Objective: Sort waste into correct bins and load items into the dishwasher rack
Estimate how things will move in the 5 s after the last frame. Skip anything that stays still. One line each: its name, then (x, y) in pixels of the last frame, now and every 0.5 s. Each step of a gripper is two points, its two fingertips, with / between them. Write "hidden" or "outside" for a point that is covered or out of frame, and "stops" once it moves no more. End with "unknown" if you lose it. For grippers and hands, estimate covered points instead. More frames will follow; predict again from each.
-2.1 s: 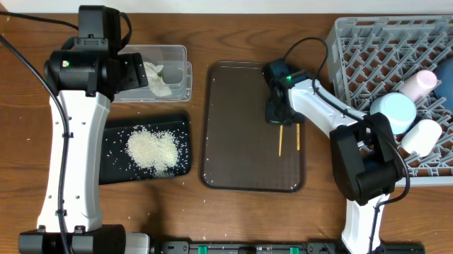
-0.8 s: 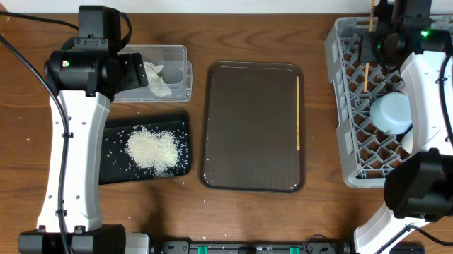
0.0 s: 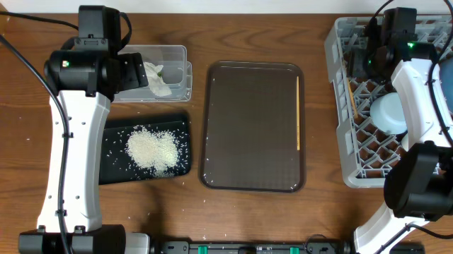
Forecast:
wooden chopstick: (298, 114) (298, 114) (298, 114) (298, 114) (294, 113) (290, 113) (286, 113) (318, 87) (363, 51) (359, 62) (355, 72)
robot's right gripper: (348, 67)/(370, 68) (310, 71)/(329, 72) (279, 99)/(302, 100) (281, 109)/(300, 110) (279, 115)/(299, 116) (280, 118)/(296, 119) (285, 119)/(285, 119) (331, 69)/(331, 69) (360, 62)/(360, 62) (352, 70)/(352, 70) (353, 71)/(354, 71)

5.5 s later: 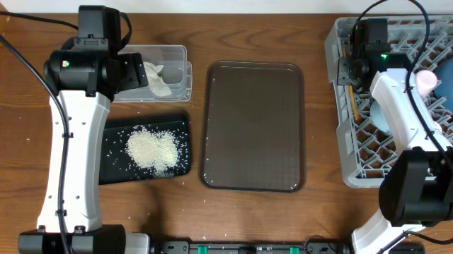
robot's right gripper: (344, 73)/(364, 74) (342, 92)/(361, 96) (331, 142)/(352, 146) (322, 157)/(358, 169) (320, 157)/(355, 170) (319, 153)/(354, 165) (304, 146)/(335, 150) (308, 143)/(341, 138) (316, 147)/(350, 142) (321, 146)/(355, 143) (334, 143)/(370, 144)

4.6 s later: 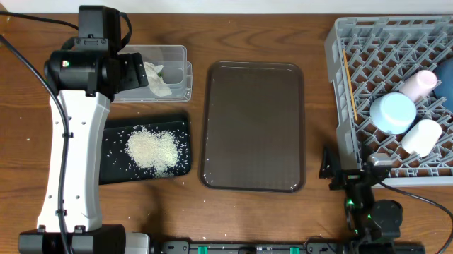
robot's left gripper: (90, 80)/(132, 73) (90, 80)/(132, 73) (90, 80)/(132, 73) (90, 80)/(132, 73) (83, 80)/(126, 71) (46, 98)/(99, 82) (32, 122)/(88, 104) (65, 193)/(113, 178) (67, 214)/(115, 199) (95, 172)/(139, 166) (135, 147)/(172, 154)
robot's right gripper: (326, 144)/(360, 144) (333, 143)/(370, 144) stops

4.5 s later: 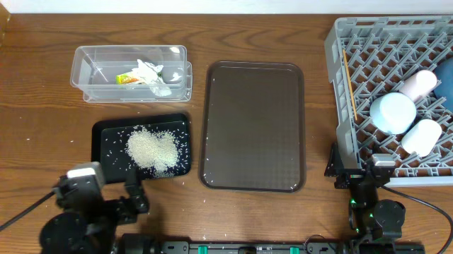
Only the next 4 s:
robot's left gripper: (95, 172)/(139, 166) (135, 147)/(172, 154) (133, 140)/(169, 144) (127, 142)/(163, 141) (126, 147)/(160, 143) stops

